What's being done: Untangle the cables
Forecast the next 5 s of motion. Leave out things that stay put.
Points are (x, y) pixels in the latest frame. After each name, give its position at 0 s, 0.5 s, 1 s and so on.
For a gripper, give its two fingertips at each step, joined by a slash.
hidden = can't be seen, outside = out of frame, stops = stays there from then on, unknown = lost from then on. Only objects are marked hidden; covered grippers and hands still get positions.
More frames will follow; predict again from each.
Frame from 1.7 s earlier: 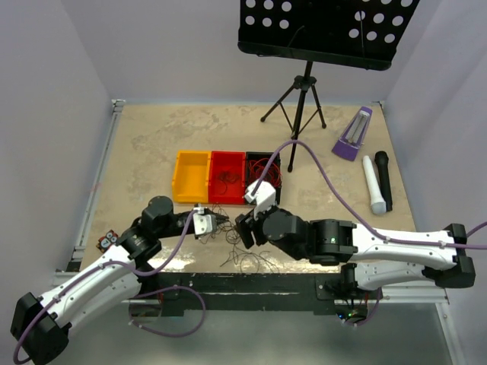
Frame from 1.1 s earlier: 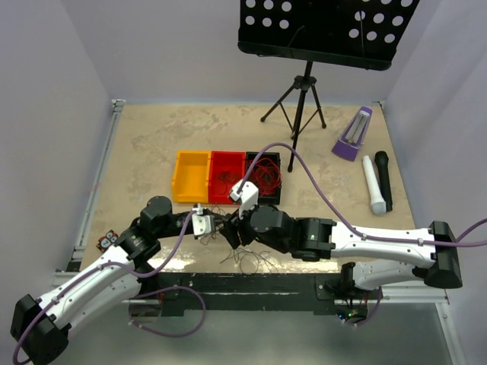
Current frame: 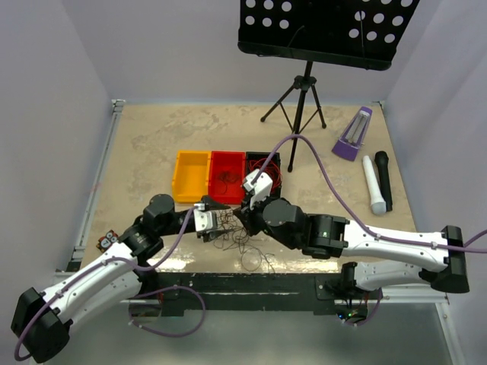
thin dark cable: (239, 238) (238, 238) (236, 236) (239, 229) (246, 222) (254, 214) (246, 230) (239, 235) (234, 231) (231, 229) (230, 227)
long looped black cable: (238, 240) (239, 240) (237, 240) (240, 234) (246, 226) (252, 218) (248, 233) (244, 239) (240, 237) (238, 236) (237, 234)
robot's left gripper: (230, 208)/(233, 229) (229, 195)/(237, 225) (230, 194)/(233, 200) (228, 197)/(231, 204) (229, 206)/(230, 209) (225, 206)/(226, 207) (215, 227)/(215, 228) (214, 216)/(214, 217) (211, 216)/(211, 217) (209, 217)/(209, 217) (207, 212)/(207, 212)
robot's right gripper: (234, 210)/(234, 210) (230, 212)/(230, 212) (224, 208)/(224, 208) (234, 188)/(234, 188) (256, 161)/(256, 161) (281, 153)/(281, 153) (326, 128)/(326, 128) (248, 221)/(261, 209) (236, 238)/(249, 226) (237, 231)/(250, 221) (237, 229)/(245, 222)

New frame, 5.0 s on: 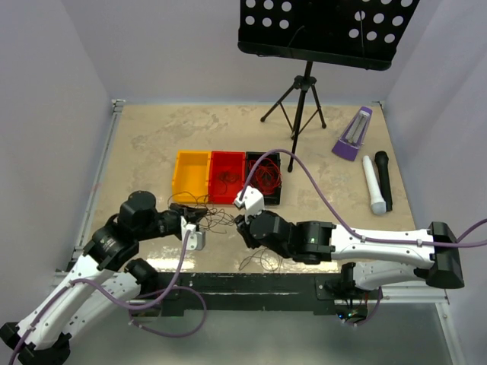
thin dark cable: (230, 227) (245, 233) (253, 238) (272, 214) (323, 168) (274, 152) (249, 154) (243, 172) (237, 189) (230, 179) (221, 159)
long looped black cable: (237, 234) (246, 238) (250, 239) (245, 231) (245, 231) (247, 232) (247, 233) (245, 234) stops
robot's left gripper: (207, 211)/(207, 211) (206, 212)/(206, 224) (208, 194)/(213, 221) (212, 194)/(217, 219) (218, 200)/(220, 226) (242, 189)/(241, 224) (253, 219)/(241, 250) (243, 208)/(243, 208) (225, 181)/(225, 181) (223, 174)/(223, 174) (231, 143)/(231, 143)
robot's right gripper: (238, 228)/(244, 223) (252, 200)/(252, 200) (248, 203)/(248, 203) (305, 132)/(305, 132) (394, 62)/(394, 62) (329, 61)/(329, 61) (245, 95)/(245, 95) (257, 130)/(257, 130) (234, 189)/(236, 187) (223, 198)/(228, 194) (220, 166)/(220, 166)

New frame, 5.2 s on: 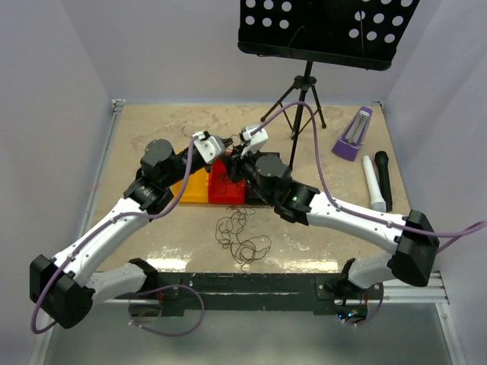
thin dark cable: (217, 149) (218, 153) (213, 148) (205, 147) (197, 146) (194, 144) (191, 142) (192, 144) (193, 144) (196, 148) (196, 148)
robot's left gripper: (232, 140)/(232, 140) (228, 136)/(228, 136) (205, 127)/(205, 127) (201, 139)/(201, 139) (190, 133)/(190, 133) (185, 132)/(185, 132) (187, 131)/(187, 131) (189, 134)/(189, 134) (190, 135)/(190, 135) (194, 138)/(194, 138) (196, 139)/(196, 139)
robot's right gripper: (222, 155)/(222, 155) (229, 157)/(229, 157) (225, 158)/(225, 158) (219, 160)/(225, 157) (218, 160)/(224, 158) (216, 165)/(229, 159) (209, 165)/(222, 157) (211, 153)/(213, 152) (210, 140)/(216, 136) (218, 166)/(231, 155) (207, 159)/(216, 150)

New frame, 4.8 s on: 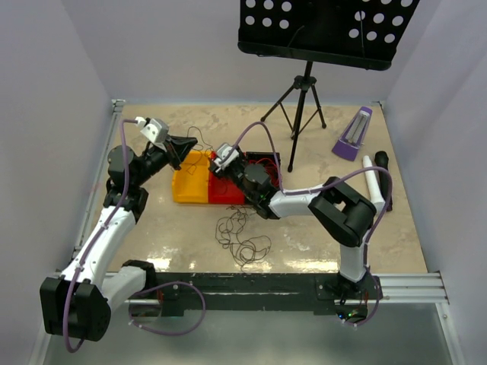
thin dark cable: (196, 149) (198, 148) (200, 141) (196, 133) (192, 126) (188, 117) (189, 114) (192, 121) (193, 138) (191, 146) (190, 148)
robot's left gripper: (196, 139)/(196, 139) (198, 139)/(198, 139) (201, 133)/(201, 133) (198, 120)/(198, 120) (192, 103)/(192, 103) (185, 86)/(185, 86) (174, 67)/(174, 67) (189, 101)/(189, 101) (191, 126)/(191, 126) (189, 135)/(189, 135) (189, 141)/(189, 141)
robot's right gripper: (209, 157)/(221, 146) (208, 147)/(208, 147) (207, 131)/(207, 131) (196, 135)/(196, 135) (187, 133)/(187, 133) (184, 121)/(184, 121) (182, 115)/(182, 115) (183, 121)/(183, 121) (189, 131)/(189, 131) (187, 141)/(187, 141) (188, 146)/(188, 146)

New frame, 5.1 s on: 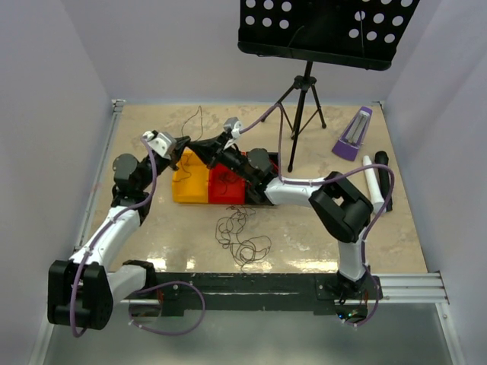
thin dark cable: (189, 148) (194, 138) (191, 135) (184, 122) (185, 119) (192, 128) (198, 142) (195, 149) (192, 156) (191, 165) (190, 168)
robot's left gripper: (190, 138)/(190, 138) (196, 123)/(196, 123) (194, 113)/(194, 113) (178, 85)/(178, 85) (183, 97)/(183, 97) (192, 113)/(192, 113) (197, 128)/(197, 128) (195, 137)/(195, 137) (188, 142)/(188, 142) (185, 149)/(185, 149) (179, 154)/(179, 154)
robot's right gripper: (189, 143)/(189, 143) (192, 138)/(192, 138) (187, 128)/(187, 128) (184, 117)/(184, 117) (185, 114)/(185, 114) (186, 125)/(186, 125) (190, 136)/(190, 136) (191, 143)/(191, 143) (190, 146)/(190, 146) (190, 157)/(193, 155) (194, 167)/(204, 160)

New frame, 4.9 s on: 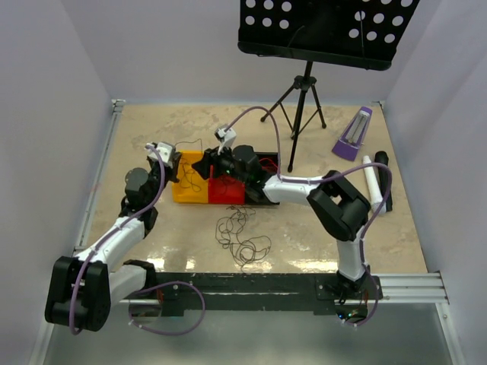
thin dark cable: (189, 168) (194, 170) (194, 179) (194, 179) (193, 180) (193, 181) (191, 181) stops
robot's left gripper: (180, 153)/(180, 153) (185, 158)/(185, 158) (189, 169)/(189, 169) (192, 177)/(192, 178) (191, 183)/(204, 197) (187, 169)/(204, 190) (181, 155)/(199, 171) (178, 152)/(184, 155) (158, 140)/(179, 150) (139, 133)/(163, 139) (140, 132)/(162, 144)
robot's right gripper: (192, 166)/(203, 159) (209, 173)/(216, 168) (203, 151)/(205, 150) (194, 164)/(196, 164) (194, 168)/(195, 168) (189, 167)/(191, 167) (189, 172)/(190, 172) (192, 176)/(197, 174) (189, 162)/(192, 161) (181, 168)/(183, 168) (182, 167)/(182, 167)

